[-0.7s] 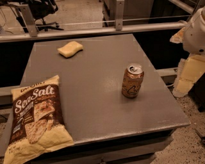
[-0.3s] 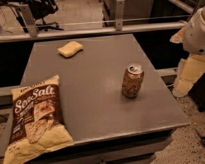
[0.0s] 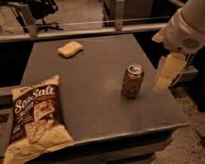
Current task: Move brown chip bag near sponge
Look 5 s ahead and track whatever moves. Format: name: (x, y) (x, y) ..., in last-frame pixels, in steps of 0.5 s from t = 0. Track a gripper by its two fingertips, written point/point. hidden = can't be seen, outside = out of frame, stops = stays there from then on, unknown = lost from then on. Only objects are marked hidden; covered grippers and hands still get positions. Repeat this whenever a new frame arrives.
brown chip bag: (37, 120) (37, 120) (37, 120) (37, 120) (37, 120) (36, 119) (43, 110) (54, 99) (69, 85) (84, 70) (90, 63)
robot gripper with yellow fingers: (158, 91)/(157, 85) (114, 85)/(113, 79) (86, 94)/(86, 87) (65, 111)/(66, 102) (44, 128)/(47, 118) (42, 127)/(45, 119) (51, 115)/(53, 109) (64, 97)/(66, 93) (77, 79)/(79, 76) (89, 63)/(90, 61) (97, 57)/(98, 55)

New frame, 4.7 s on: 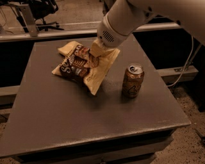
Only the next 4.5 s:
brown chip bag: (86, 66) (92, 61) (98, 56) (103, 52) (104, 51) (102, 52) (99, 54) stops
yellow sponge: (70, 49) (70, 49) (70, 49) (70, 48) (70, 48) (68, 48) (66, 46) stops
robot gripper with yellow fingers: (92, 60)/(93, 58) (99, 56)/(101, 54) (107, 51)/(108, 49) (113, 48)/(113, 47) (115, 48)/(115, 46) (111, 48)/(111, 45) (104, 49)/(105, 44) (113, 48)/(113, 44) (123, 47)/(121, 43) (129, 47)/(127, 43)

